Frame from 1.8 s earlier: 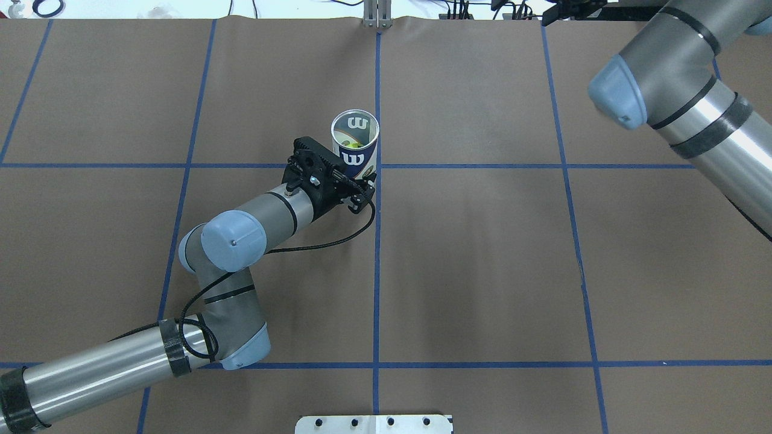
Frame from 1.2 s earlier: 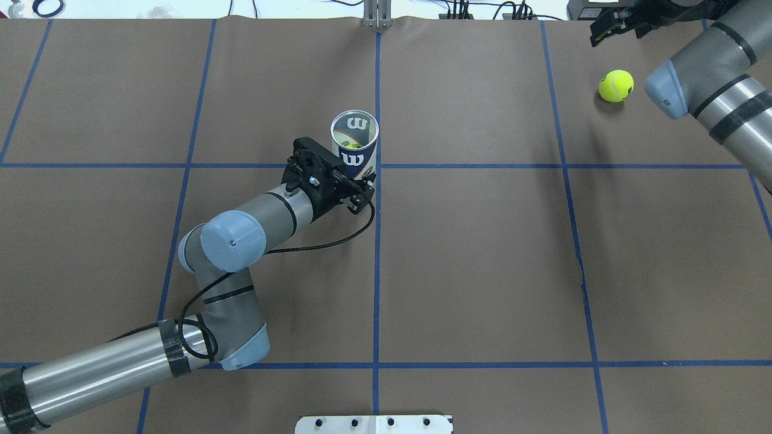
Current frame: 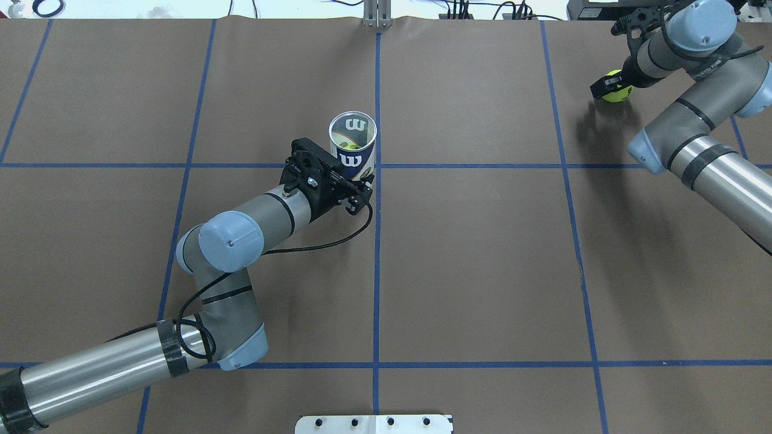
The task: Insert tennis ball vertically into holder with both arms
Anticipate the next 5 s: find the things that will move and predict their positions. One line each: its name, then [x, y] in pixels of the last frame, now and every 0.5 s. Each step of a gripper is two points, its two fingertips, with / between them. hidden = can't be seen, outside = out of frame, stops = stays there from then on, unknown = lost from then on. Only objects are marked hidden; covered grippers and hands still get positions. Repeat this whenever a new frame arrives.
yellow tennis ball: [616, 86] [603, 66] [524, 30] [409, 52] [366, 88] [358, 105] [356, 117] [355, 129] [355, 130] [356, 132] [354, 137]
robot's right gripper: [596, 95]/[632, 83] [589, 78]/[616, 70] [511, 27]/[540, 32] [388, 50]/[421, 66] [342, 86]/[378, 103] [332, 109]/[367, 125] [325, 108]/[376, 129] [324, 105]/[375, 127] [337, 100]/[363, 112] [352, 115]/[352, 115] [361, 131]/[361, 131]

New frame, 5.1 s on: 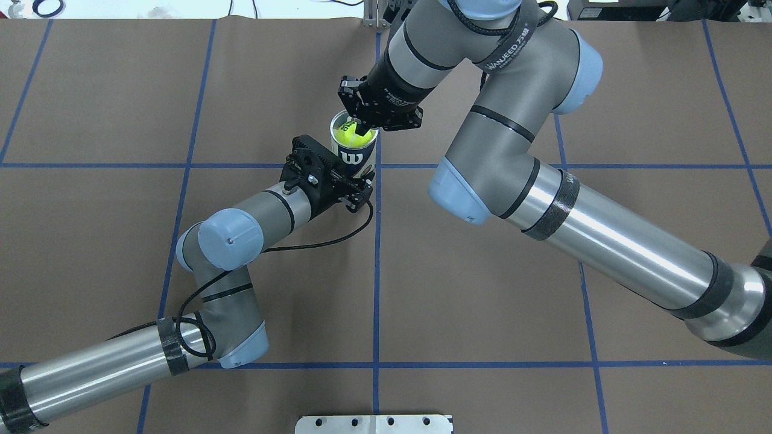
yellow tennis ball: [353, 137] [352, 153] [351, 156] [349, 158] [346, 160] [344, 162] stops
clear tennis ball can: [355, 153] [354, 152] [353, 154] [351, 157] [348, 161] [344, 164] stops
robot's left gripper: [344, 155]/[370, 174] [342, 155]/[370, 175] [339, 153]/[371, 176] [336, 151]/[371, 177] [316, 162]/[349, 190] [300, 185]/[332, 212] [253, 211]/[282, 245] [134, 157]/[171, 182] outside/[49, 110] outside outside
robot's right gripper: [361, 130]/[361, 130] [364, 108]/[364, 108] [357, 89]/[377, 98] [349, 66]/[400, 90] [353, 55]/[406, 81] [361, 45]/[414, 73] [393, 33]/[444, 62] [515, 45]/[560, 63] [642, 89]/[685, 92] [762, 138]/outside outside

